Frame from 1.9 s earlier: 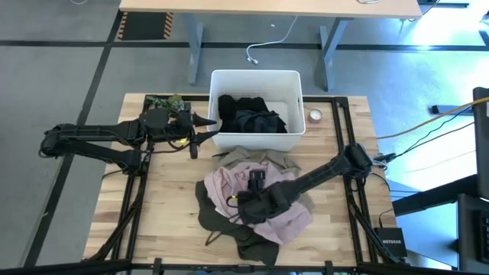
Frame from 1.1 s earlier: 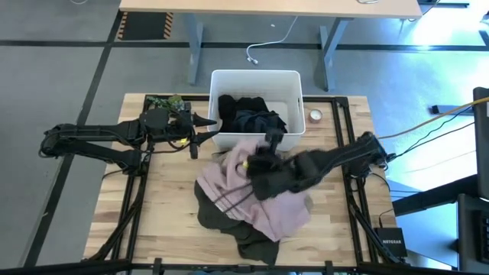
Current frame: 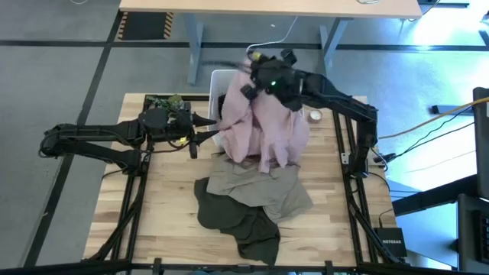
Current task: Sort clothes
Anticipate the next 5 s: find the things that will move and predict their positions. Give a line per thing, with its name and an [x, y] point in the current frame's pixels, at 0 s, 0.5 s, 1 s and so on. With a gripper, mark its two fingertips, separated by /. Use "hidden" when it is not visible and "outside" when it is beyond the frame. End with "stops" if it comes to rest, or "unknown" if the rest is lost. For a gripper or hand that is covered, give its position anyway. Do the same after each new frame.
pink shirt: [263, 121] [262, 127] [261, 128] [261, 128] [259, 127] [258, 130] [258, 129] [258, 127] [255, 119] [253, 114] [252, 113]
robot's right gripper: [254, 65]/[260, 59] [264, 122]/[273, 110] [280, 159]/[287, 150] [289, 157]/[297, 150] [261, 145]/[269, 137] [255, 104]/[263, 94] [276, 159]/[282, 147] [291, 165]/[297, 157] [262, 146]/[269, 137] [257, 106]/[266, 96] [262, 178]/[266, 166]

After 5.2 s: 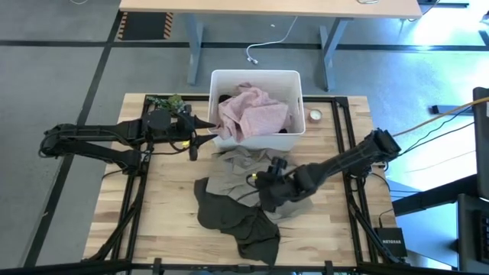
khaki garment: [260, 182] [261, 181] [262, 180] [261, 176] [267, 136] [277, 92] [266, 87] [264, 101] [263, 103] stops
robot's right gripper: [259, 187]/[262, 176] [249, 191]/[250, 180] [255, 180]/[255, 180] [257, 168]/[257, 166] [267, 101]/[267, 99] [308, 7]/[310, 6] [241, 40]/[242, 39] [250, 93]/[256, 83] [293, 112]/[302, 103] [260, 125]/[267, 116] [270, 119]/[277, 108]

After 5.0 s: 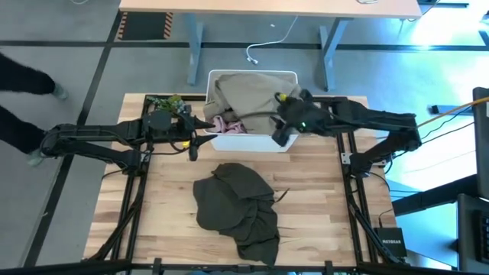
robot's right gripper: [270, 119]/[277, 108] [304, 134]/[312, 125] [307, 127]/[313, 117] [305, 125]/[306, 124] [270, 100]/[270, 100] [241, 106]/[241, 105] [237, 123]/[242, 117] [238, 128]/[241, 118] [247, 204]/[247, 193] [237, 203]/[237, 189] [241, 215]/[240, 196]

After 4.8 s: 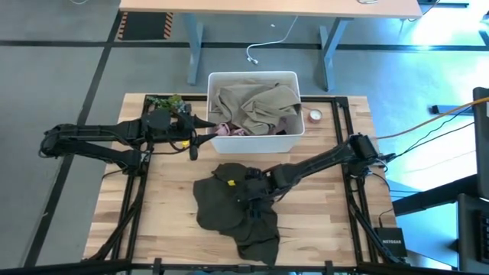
dark olive garment: [238, 212] [240, 204] [243, 195] [247, 179] [253, 161] [259, 143] [258, 143] [255, 149] stops
robot's right gripper: [243, 208]/[243, 190] [238, 206]/[237, 191] [244, 182]/[244, 180] [253, 180]/[253, 179] [267, 123]/[268, 121] [277, 37]/[279, 35] [250, 76]/[257, 69] [265, 82]/[278, 68] [276, 165]/[281, 150] [275, 199]/[277, 186] [253, 191]/[252, 180]

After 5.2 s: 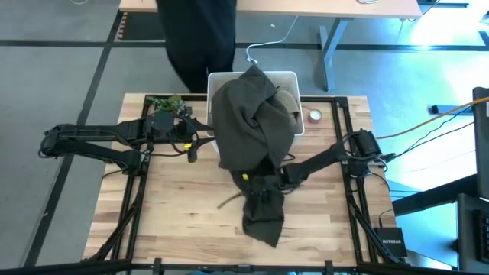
dark olive garment: [253, 149] [252, 149] [251, 148] [251, 143] [254, 119] [256, 100] [256, 101] stops
robot's right gripper: [251, 186]/[250, 175] [252, 188]/[252, 186] [246, 200]/[245, 199] [250, 128]/[251, 127] [271, 47]/[272, 46] [251, 85]/[253, 83] [242, 115]/[246, 111] [243, 97]/[251, 87] [274, 132]/[278, 120] [283, 179]/[283, 169] [286, 162]/[287, 153]

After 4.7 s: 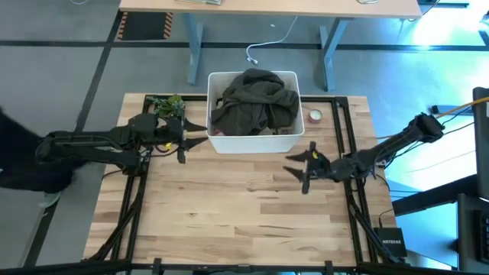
robot's left gripper: [208, 130]/[208, 138] [205, 137]/[204, 145] [199, 146]/[198, 153] [193, 143]/[193, 151] [191, 148]/[191, 155] stops
robot's right gripper: [283, 169]/[285, 159] [291, 160]/[292, 150] [296, 161]/[296, 152] [299, 160]/[300, 151] [303, 156]/[304, 147] [303, 156]/[304, 147] [305, 144]/[308, 136] stops

